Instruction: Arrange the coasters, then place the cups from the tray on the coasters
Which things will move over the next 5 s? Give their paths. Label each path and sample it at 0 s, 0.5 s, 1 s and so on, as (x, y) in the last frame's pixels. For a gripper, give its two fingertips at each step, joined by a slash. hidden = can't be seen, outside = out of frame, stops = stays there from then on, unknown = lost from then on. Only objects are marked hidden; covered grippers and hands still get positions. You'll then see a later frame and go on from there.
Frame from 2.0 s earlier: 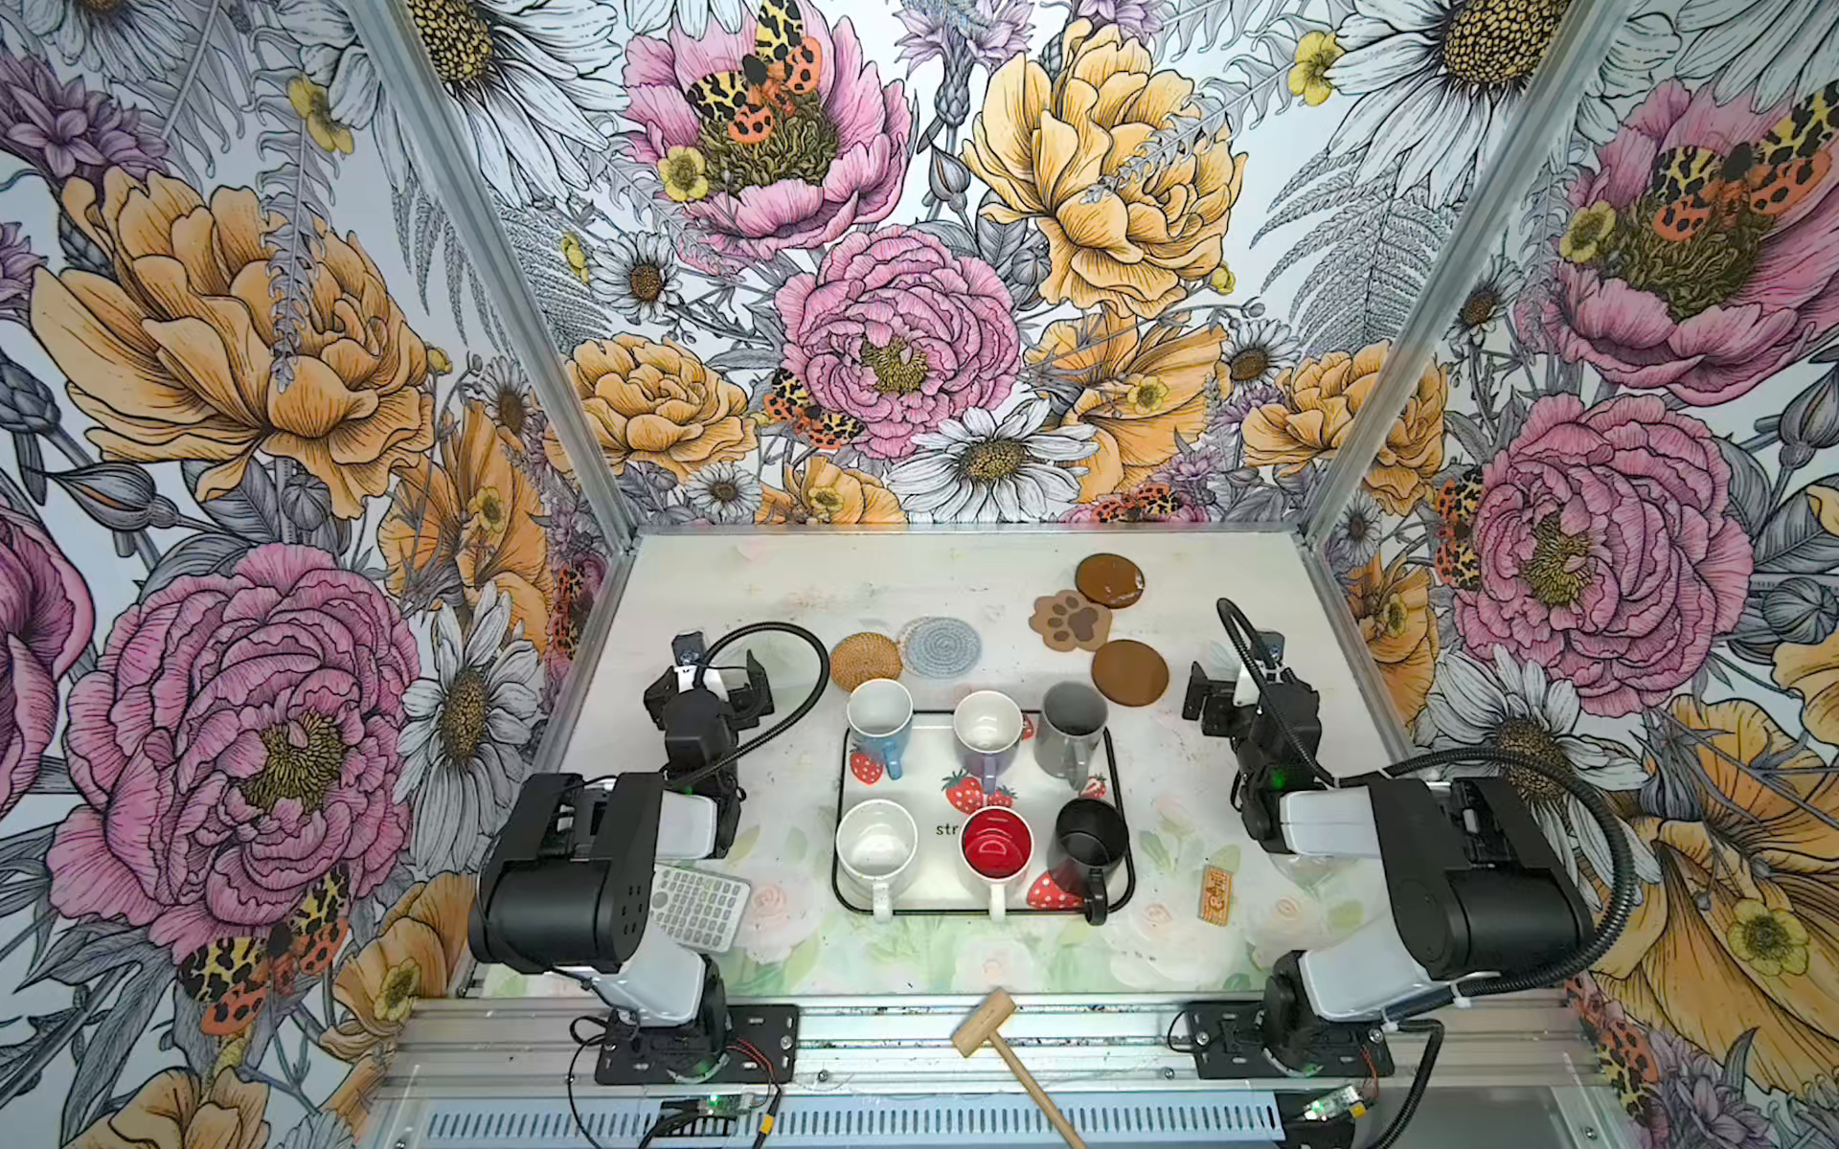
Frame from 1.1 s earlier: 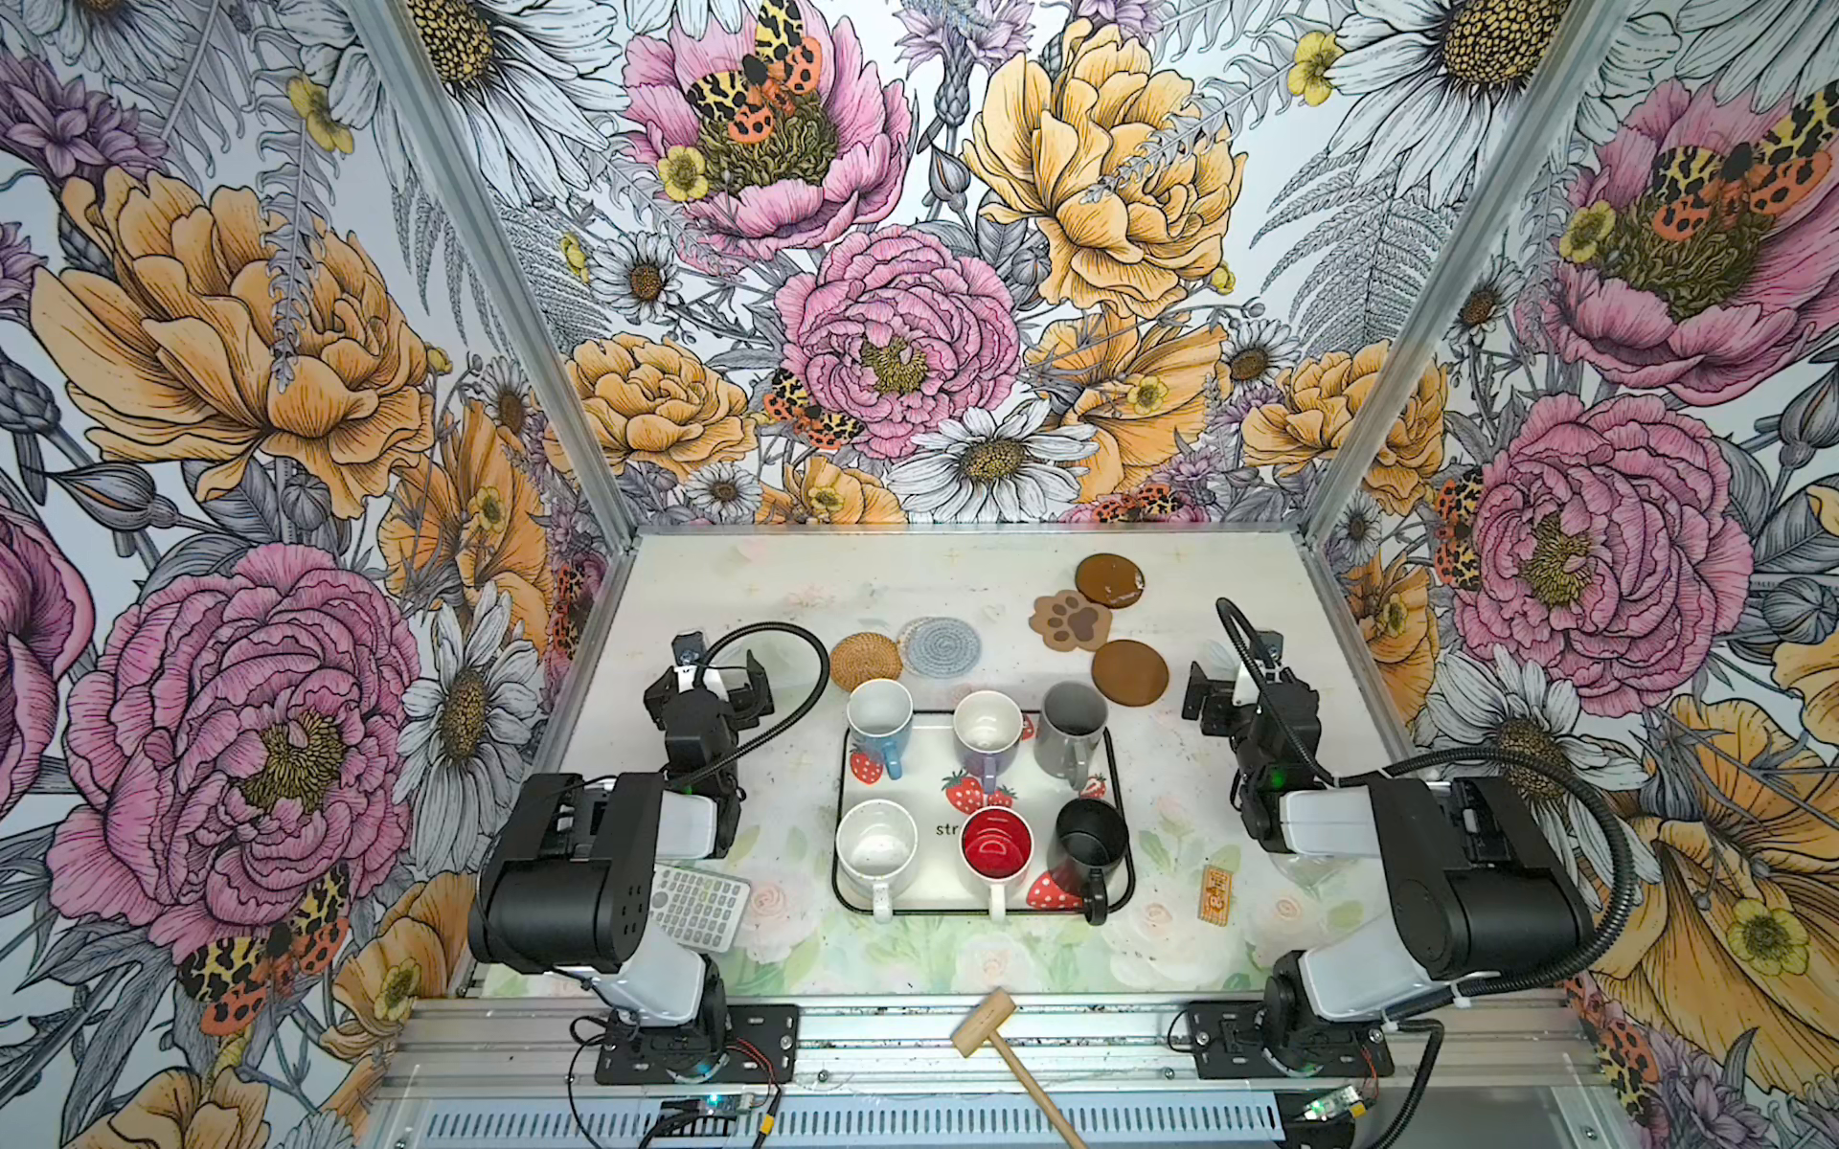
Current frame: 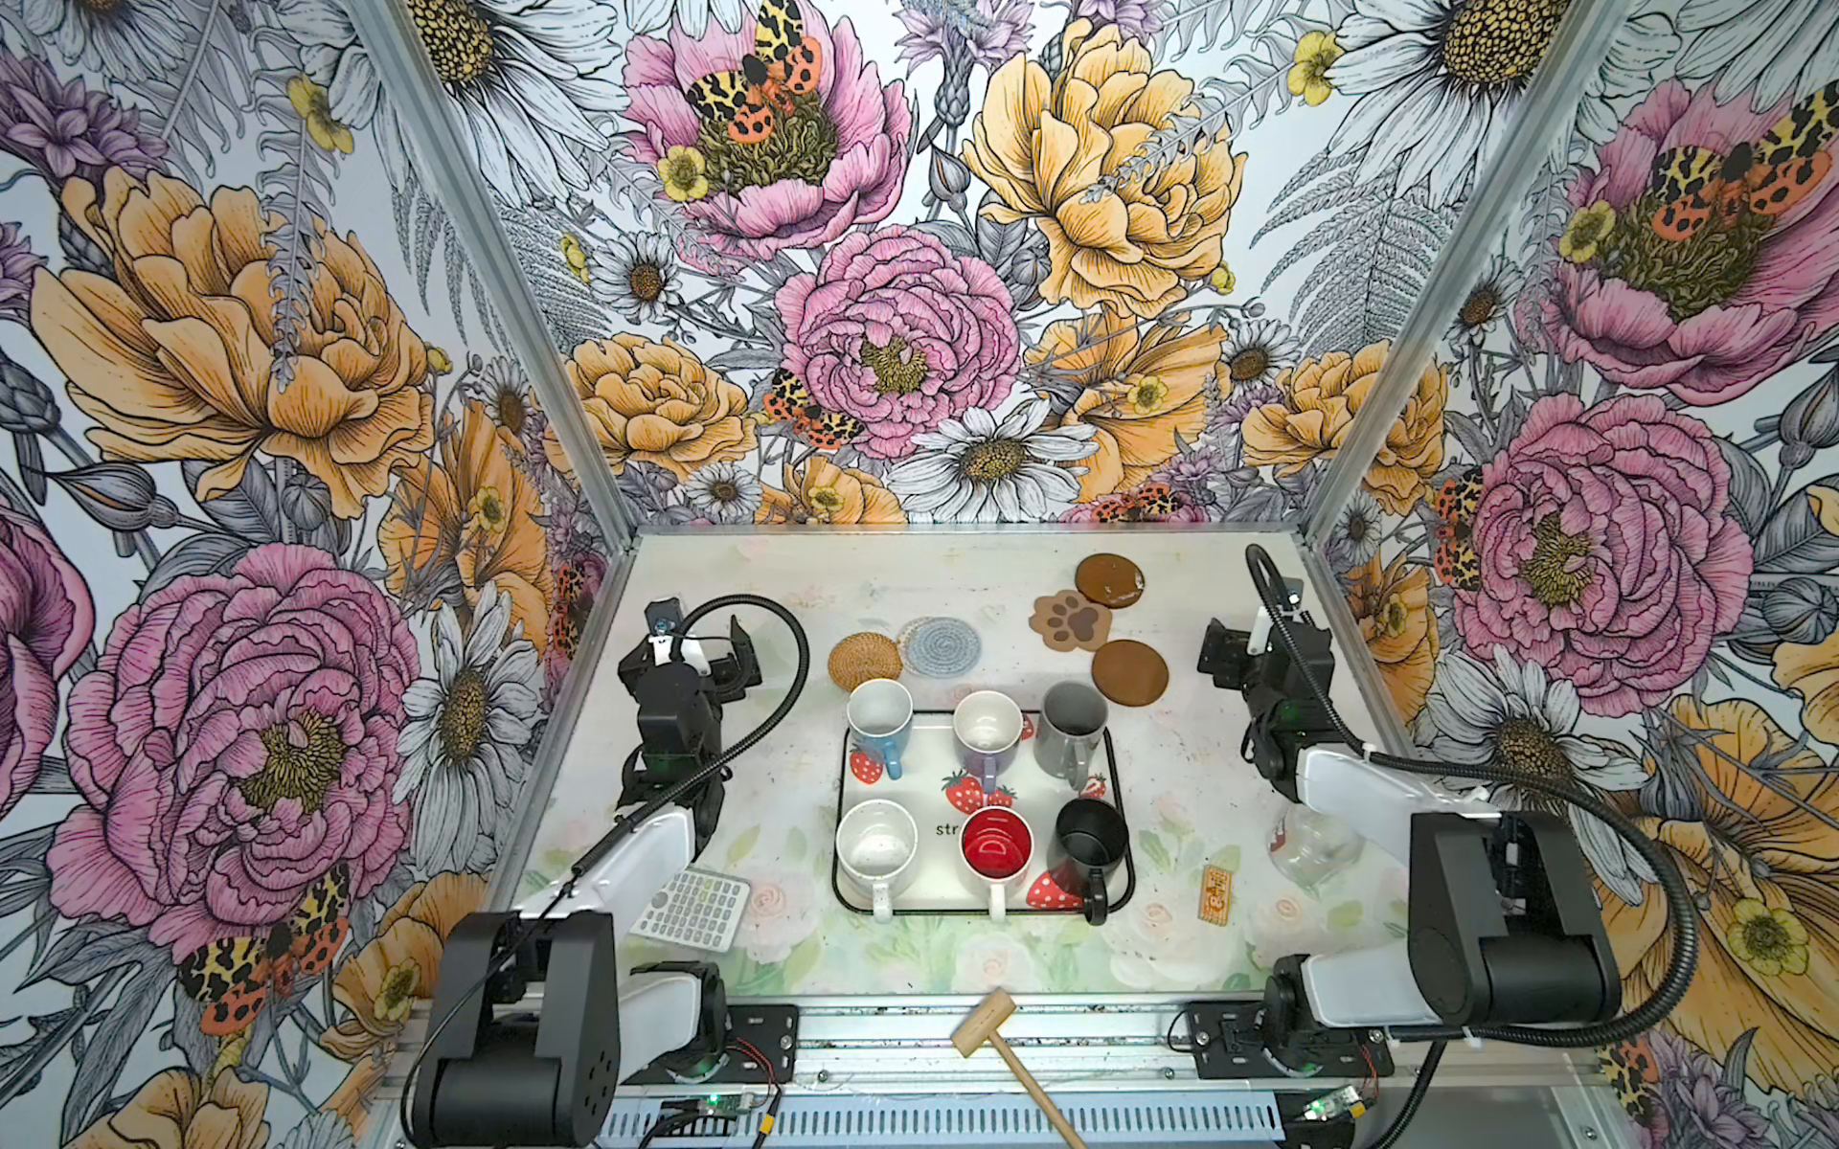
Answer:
left gripper: (641, 638)/(736, 618) (782, 563)/(808, 577) (860, 576)/(872, 596) (943, 585)/(937, 619) (969, 598)/(957, 630) (974, 606)/(960, 637) (971, 614)/(957, 646) stops
right gripper: (1210, 620)/(1290, 623) (1161, 552)/(1158, 586) (1110, 533)/(1110, 567) (1092, 545)/(1092, 577) (1071, 537)/(1071, 571) (1064, 532)/(1066, 566) (1066, 548)/(1069, 582) (1071, 551)/(1074, 586) (1091, 549)/(1091, 586) (1081, 542)/(1079, 578) (1062, 530)/(1062, 564)

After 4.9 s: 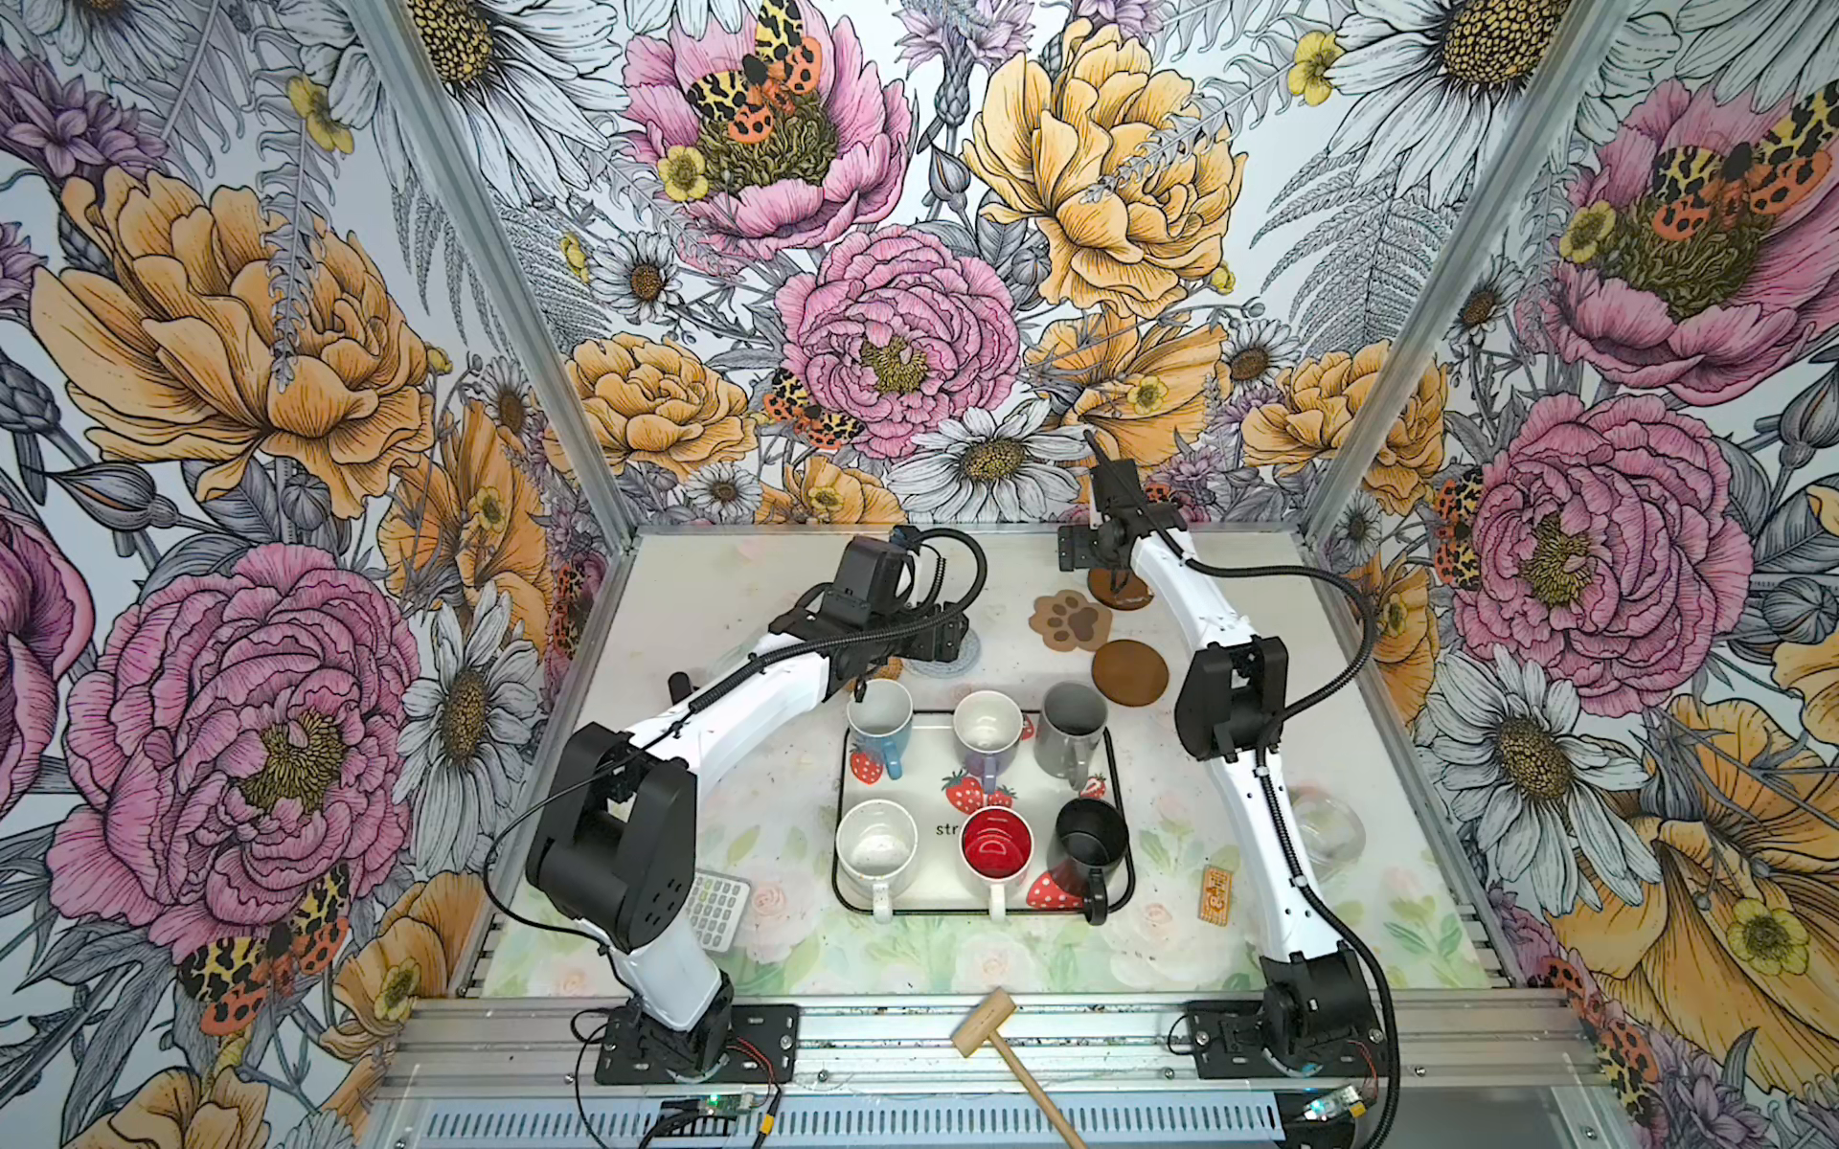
glossy brown round coaster with white marks: (1121, 583) (1121, 583) (1121, 583) (1121, 583) (1121, 583) (1121, 583) (1110, 585) (1064, 595) (1038, 608) (1020, 618) (1020, 618)
paw-shaped coaster: (1069, 620) (1069, 620) (1069, 620) (1069, 620) (1069, 620) (1069, 620) (1063, 624) (1034, 641) (1019, 660) (1009, 672) (1009, 672)
left gripper: (965, 618)/(951, 655) (974, 615)/(960, 649) (994, 597)/(980, 632) (1060, 544)/(1043, 571) (1077, 543)/(1056, 571) (1080, 546)/(1057, 574) (1069, 547)/(1048, 576) (1036, 557)/(1018, 582) (1026, 567)/(1009, 591) (1014, 554)/(998, 579) (1008, 573)/(994, 599)
right gripper: (1060, 531)/(1060, 566) (1072, 520)/(1075, 554) (1069, 526)/(1072, 560) (1120, 523)/(1117, 542) (1144, 533)/(1141, 546) (1154, 546)/(1154, 557) (1132, 553)/(1133, 565) (1081, 561)/(1088, 575) (1057, 578)/(1066, 592) (1049, 589)/(1059, 602) (1048, 607)/(1057, 620)

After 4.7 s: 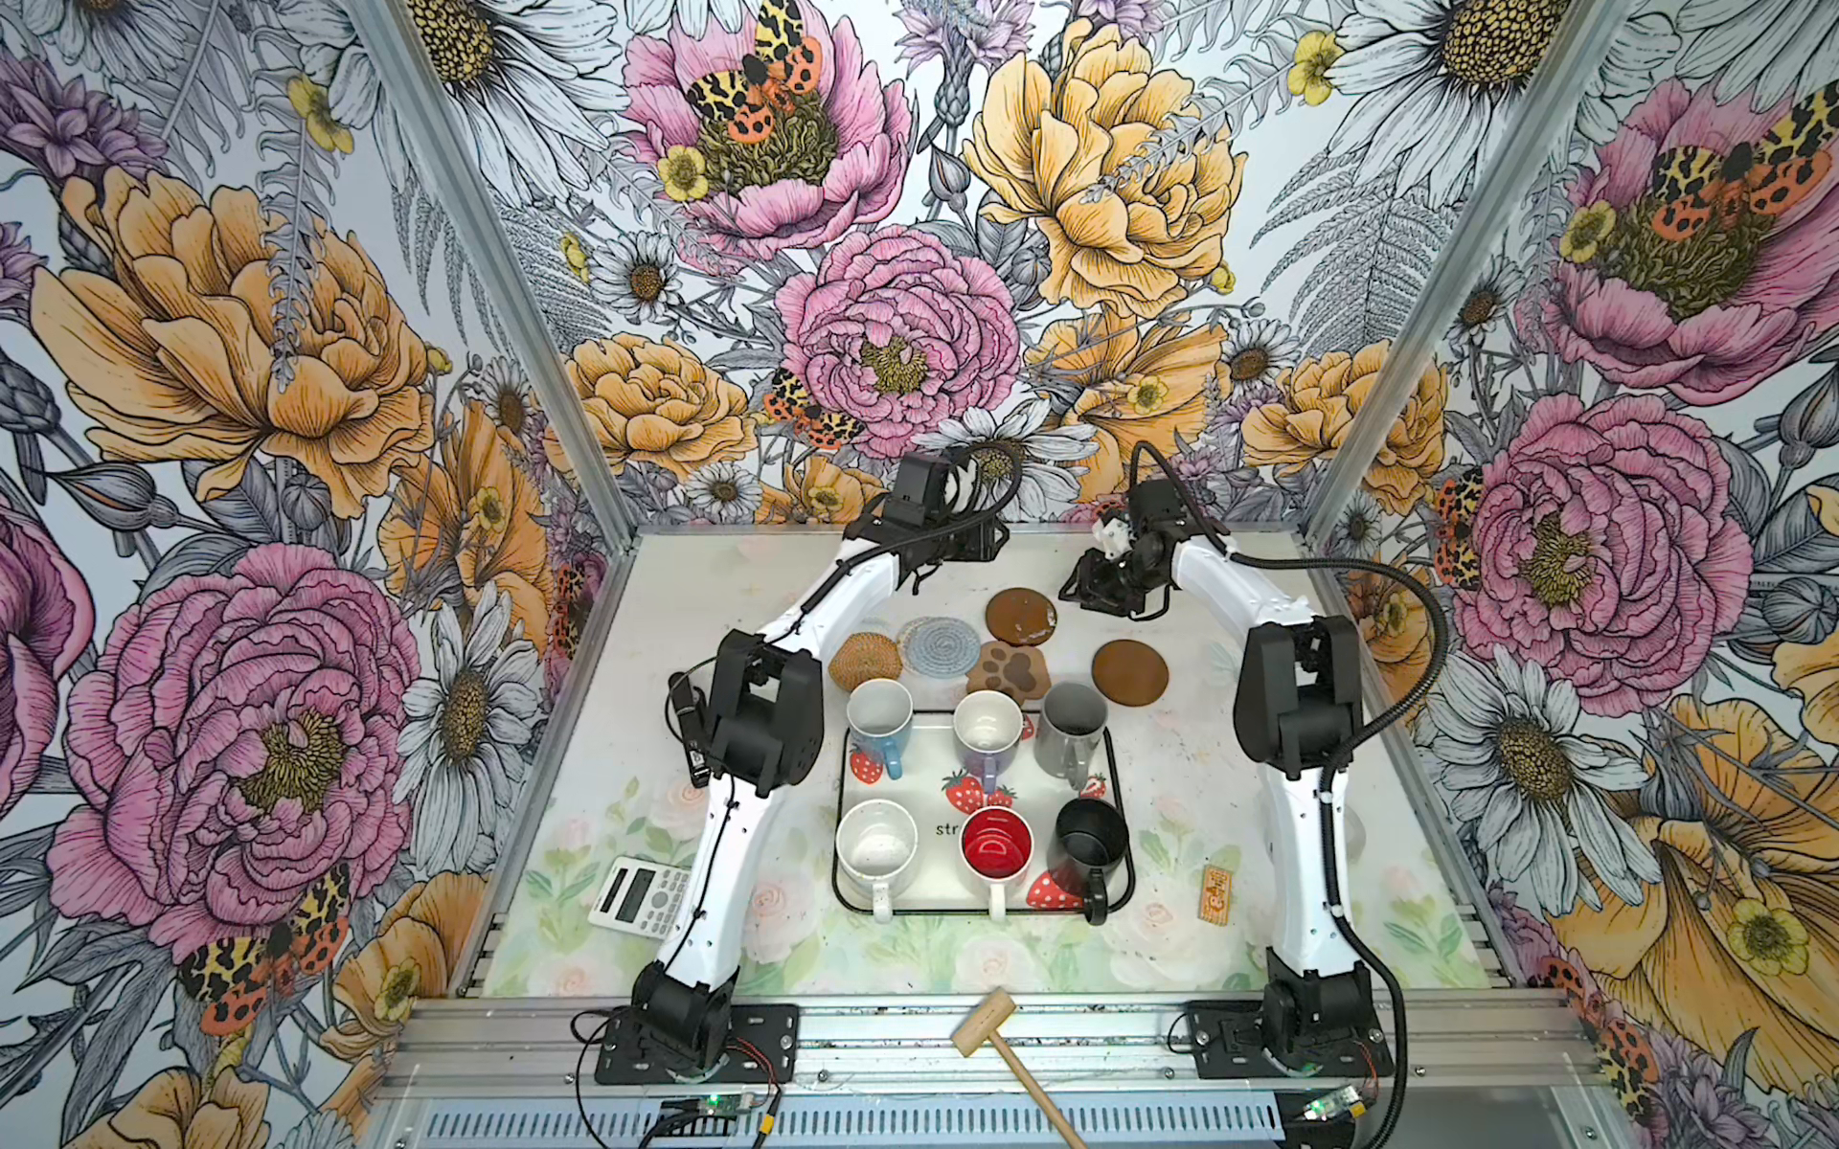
paw-shaped coaster: (1009, 672) (1010, 672) (1013, 672) (1024, 671) (1058, 664) (1086, 650) stops
plain brown round coaster: (1129, 672) (1129, 672) (1129, 672) (1132, 673) (1146, 676) (1167, 677) stops
left gripper: (1006, 534)/(991, 560) (1009, 598)/(996, 626) (1013, 651)/(1001, 680) (1024, 656)/(1013, 688) (1058, 646)/(1049, 676) (1085, 629)/(1077, 654) (1091, 613)/(1087, 636) (1086, 603)/(1092, 626) (1030, 583)/(1022, 610) (998, 593)/(991, 625) (1000, 609)/(991, 641)
right gripper: (1057, 589)/(1066, 600) (1041, 619)/(1052, 632) (1029, 644)/(1041, 659) (1038, 645)/(1050, 662) (1073, 638)/(1084, 656) (1102, 626)/(1113, 643) (1112, 609)/(1121, 626) (1126, 597)/(1135, 609) (1175, 674)/(1180, 697) stops

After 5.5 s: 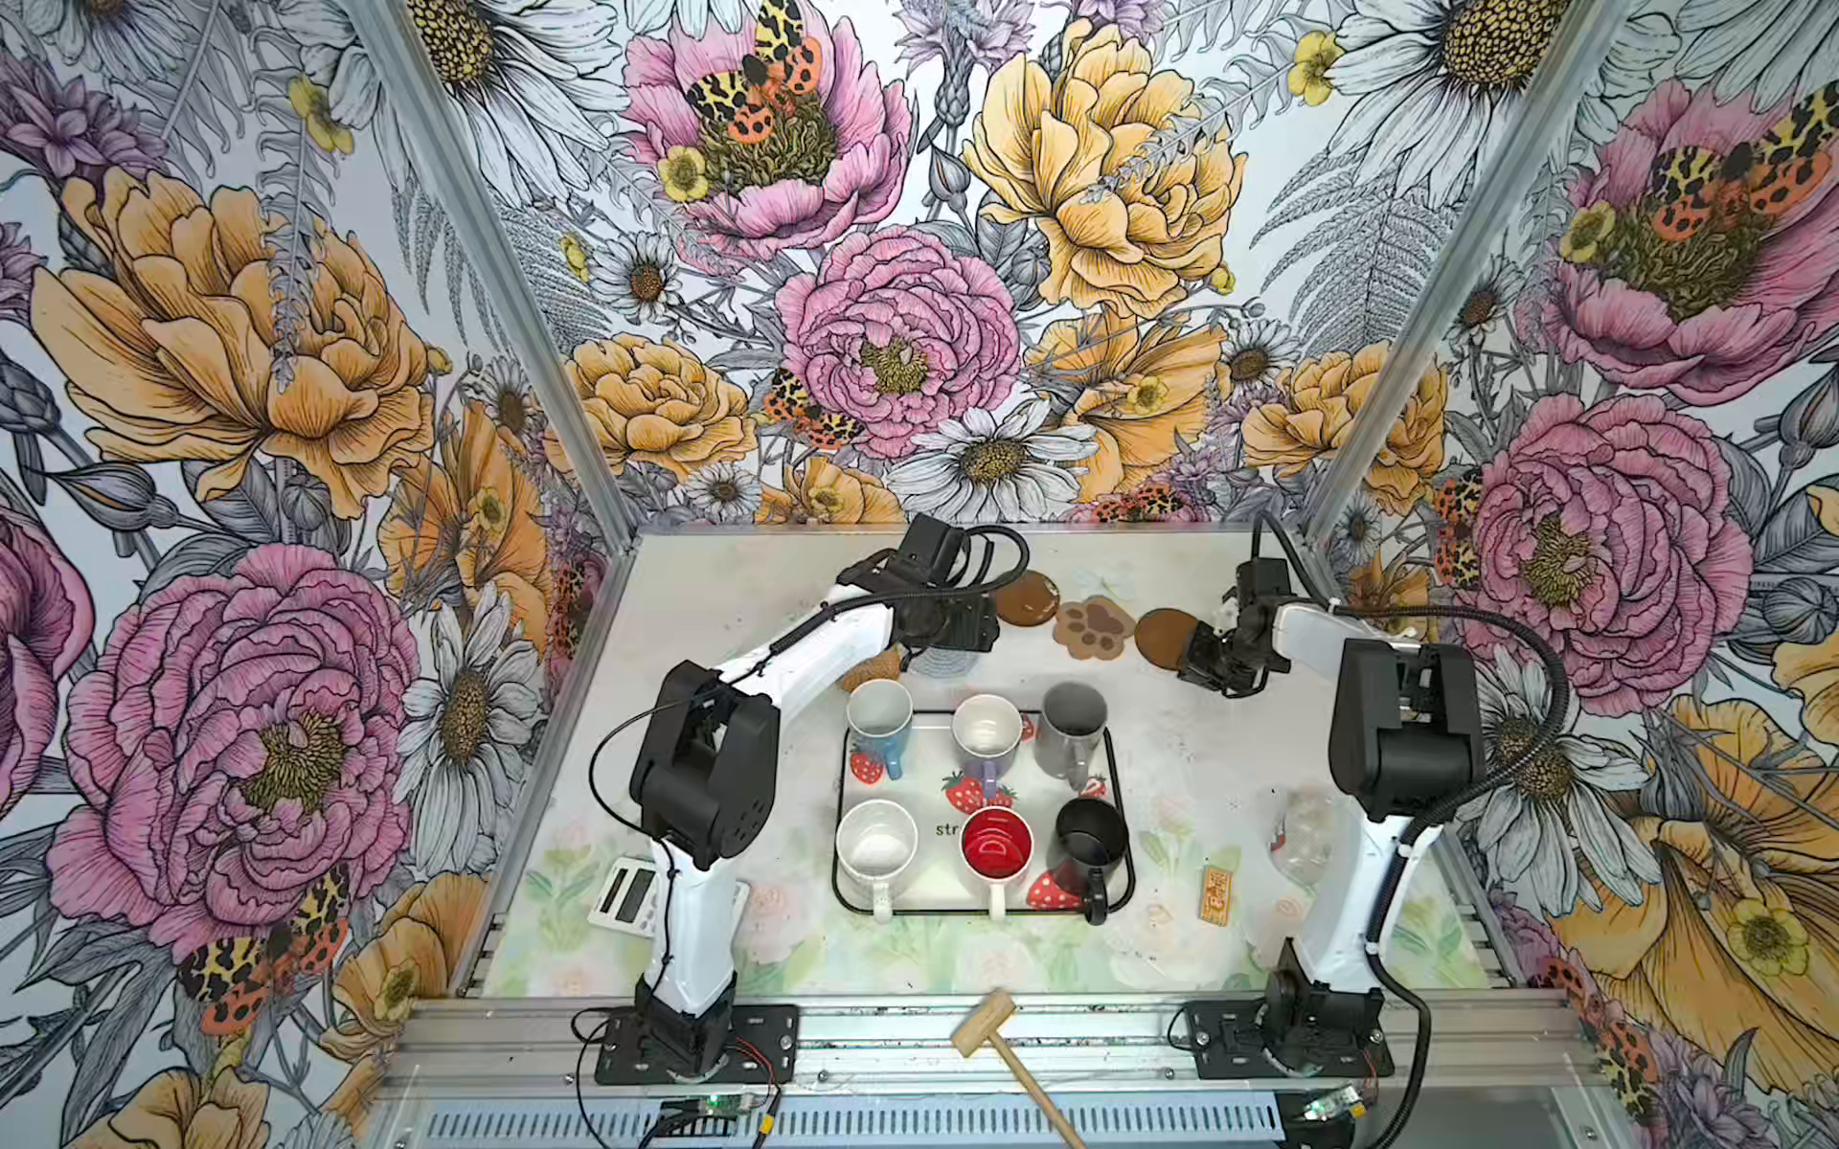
left gripper: (997, 615)/(988, 646) (997, 615)/(988, 646) (987, 615)/(978, 648) (977, 615)/(968, 649) (973, 610)/(965, 644) (970, 605)/(961, 640) (989, 564)/(977, 593) (1017, 561)/(1002, 587) (1027, 580)/(1011, 605) (1029, 583)/(1011, 609) (941, 536)/(929, 564)
right gripper: (1181, 655)/(1184, 675) (1184, 641)/(1187, 661) (1128, 590)/(1135, 608) (1072, 540)/(1083, 554) (1051, 547)/(1064, 563) (1031, 554)/(1045, 571) (1025, 564)/(1039, 580) (1029, 574)/(1042, 588) (1033, 580)/(1044, 594) (1034, 583)/(1046, 597) (1033, 560)/(1044, 574)

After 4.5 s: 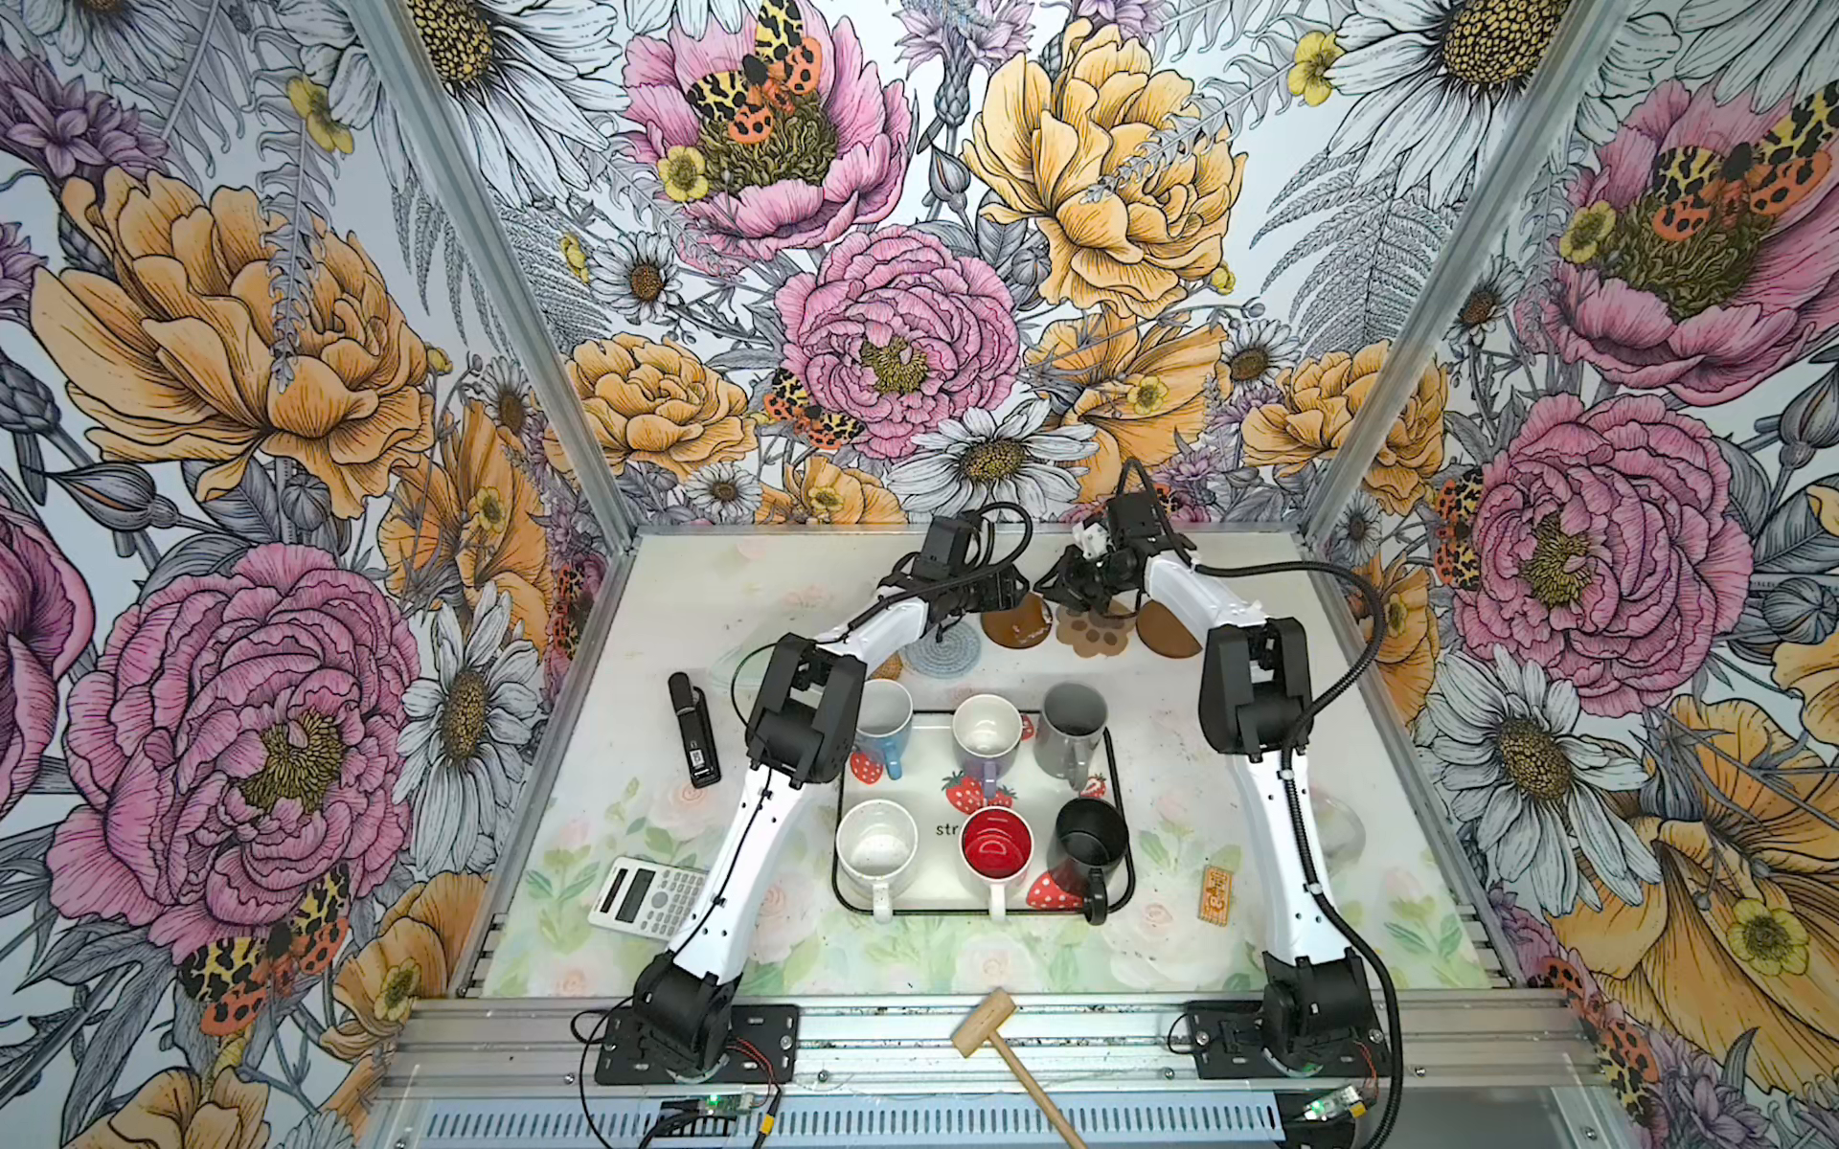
tan woven coaster: (865, 661) (865, 661) (865, 661) (865, 661) (857, 656) (836, 643) (822, 635) (814, 630) stops
left gripper: (1029, 583)/(1011, 609) (941, 536)/(929, 564) (869, 552)/(860, 580) (859, 623)/(845, 648) (876, 630)/(860, 652) (854, 625)/(839, 646) (861, 615)/(847, 636) (888, 602)/(875, 624) (914, 588)/(903, 611) (928, 600)/(917, 620) (924, 607)/(912, 627)
right gripper: (1034, 583)/(1046, 597) (1033, 560)/(1044, 574) (1030, 556)/(1042, 570) (1030, 576)/(1041, 591) (1031, 583)/(1043, 597) (1031, 583)/(1043, 597) (1020, 589)/(1032, 603) (1001, 600)/(1014, 613) (982, 610)/(996, 622) (977, 635)/(993, 646) (973, 658)/(991, 666)

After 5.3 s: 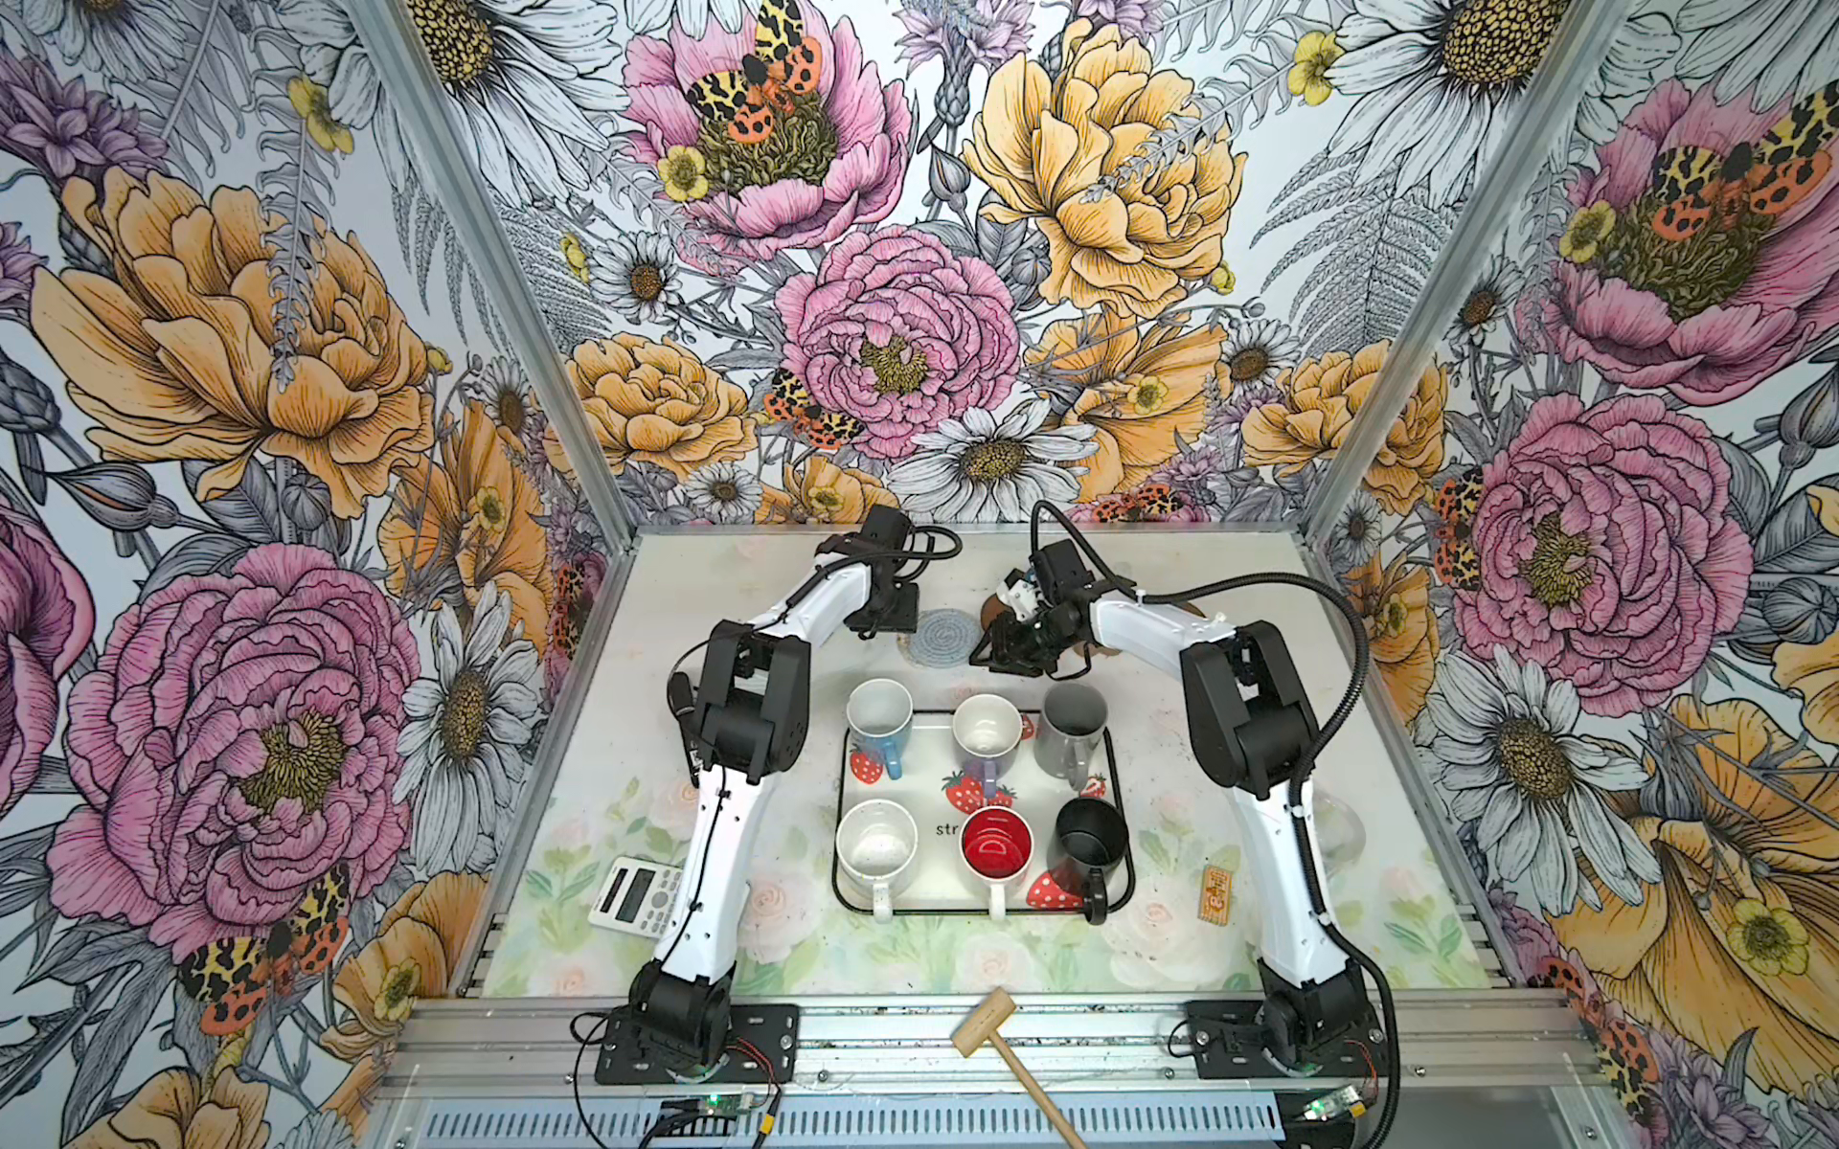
off-white woven coaster: (928, 641) (928, 638) (926, 636) (925, 635) (920, 632) (917, 632) (905, 630) (886, 624) (872, 623) stops
left gripper: (917, 612)/(905, 632) (917, 615)/(905, 635) (914, 615)/(903, 635) (914, 615)/(902, 635) (909, 615)/(897, 635) (908, 612)/(897, 633) (894, 610)/(883, 630) (872, 609)/(861, 629) (858, 609)/(846, 629) stops
right gripper: (968, 658)/(986, 666) (960, 655)/(977, 664) (962, 629)/(979, 640) (971, 623)/(986, 632) (959, 621)/(976, 632) (961, 625)/(979, 634) (963, 633)/(980, 642) (974, 628)/(989, 637) (975, 616)/(989, 627) (965, 608)/(981, 619) (960, 606)/(977, 618)

